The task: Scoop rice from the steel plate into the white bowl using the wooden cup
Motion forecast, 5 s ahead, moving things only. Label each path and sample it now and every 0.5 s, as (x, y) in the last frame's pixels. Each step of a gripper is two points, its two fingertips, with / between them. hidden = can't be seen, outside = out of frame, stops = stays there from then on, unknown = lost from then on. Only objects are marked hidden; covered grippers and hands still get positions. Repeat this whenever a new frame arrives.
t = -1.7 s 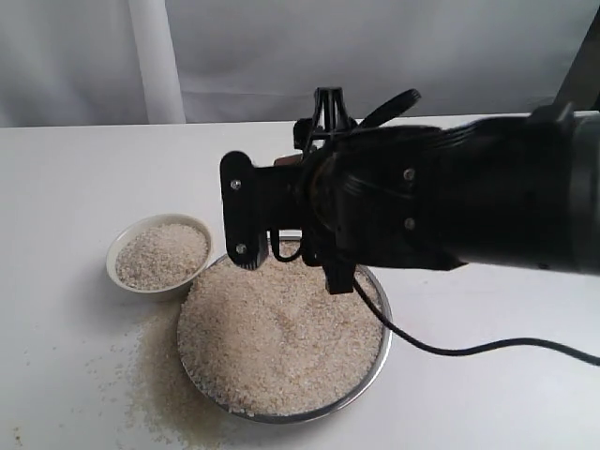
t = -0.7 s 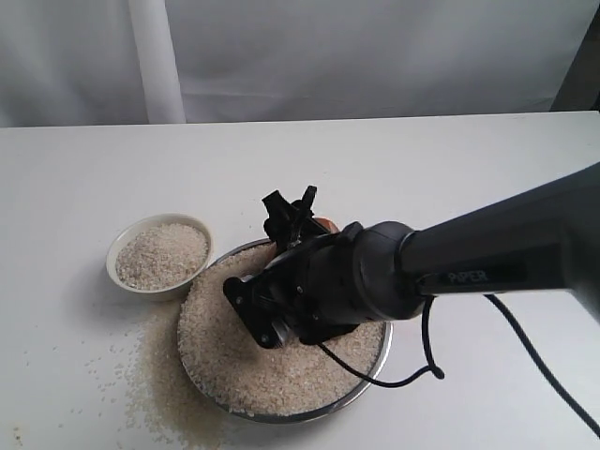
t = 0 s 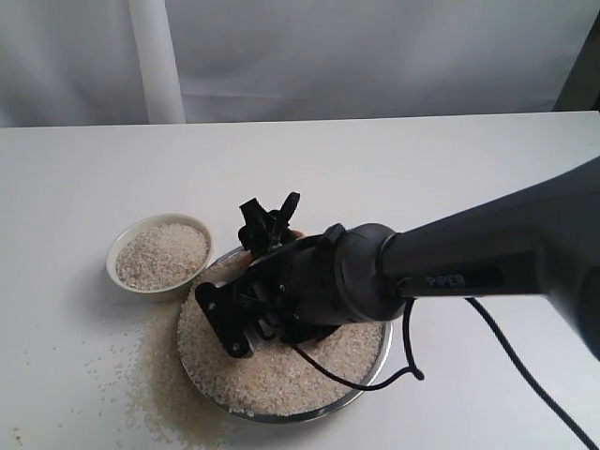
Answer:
wooden cup: (277, 262) hidden hidden hidden hidden (232, 296) (234, 294) (234, 292) (222, 278) (206, 230) (189, 182)
robot's right gripper: (296, 288)/(266, 237) (281, 304)/(253, 251) (269, 316)/(248, 258) (262, 331)/(252, 268) (244, 338)/(251, 274) (230, 343)/(250, 281) (222, 339)/(248, 280) (221, 331)/(251, 275) (199, 316)/(234, 261) (185, 267)/(226, 212) (175, 204)/(211, 151)

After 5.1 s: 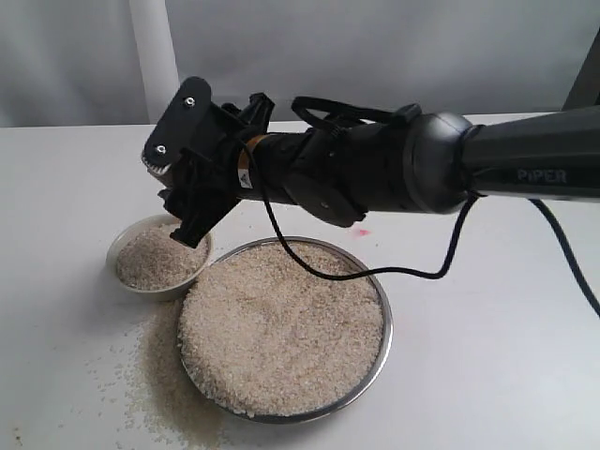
wooden cup: (186, 172) (169, 191) (172, 206) (169, 207) (166, 208) (165, 207) (166, 206) (168, 203) (161, 209) hidden hidden
robot's right gripper: (170, 193)/(204, 137) (167, 220)/(185, 161) (183, 231)/(183, 171) (190, 231)/(178, 172) (191, 230)/(169, 173) (190, 224)/(159, 171) (197, 213)/(156, 166) (200, 206)/(154, 164) (189, 202)/(135, 169) (173, 201)/(149, 140) (100, 124)/(149, 59)

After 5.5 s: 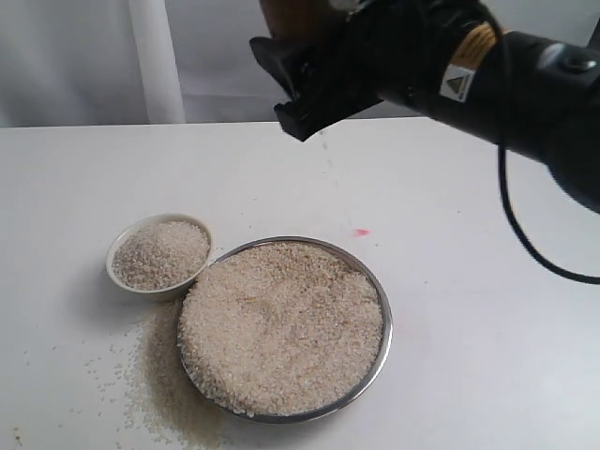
wooden cup: (304, 13) (336, 2) hidden (549, 91) (510, 177) (484, 240) (473, 251) (464, 244) (468, 252) (472, 255) (475, 257)
robot's right gripper: (258, 52)/outside outside (427, 6)/outside (496, 95)/(579, 75) (443, 186)/(509, 170) (438, 244)/(498, 230) (438, 250)/(496, 237) (429, 237)/(486, 227) (429, 250)/(485, 239) (432, 252)/(488, 241) (434, 251)/(497, 240)

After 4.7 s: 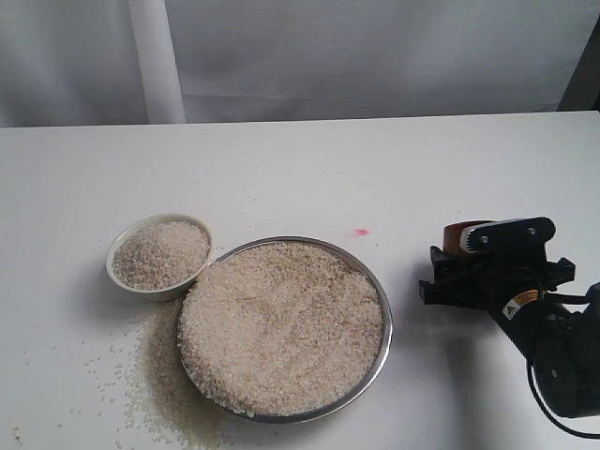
robot's right gripper: (436, 253)/(493, 243) (435, 248)/(499, 238) (437, 250)/(502, 239) (433, 255)/(513, 241) (441, 244)/(526, 230) (493, 168)/(529, 164) (574, 84)/(574, 84) outside outside outside outside

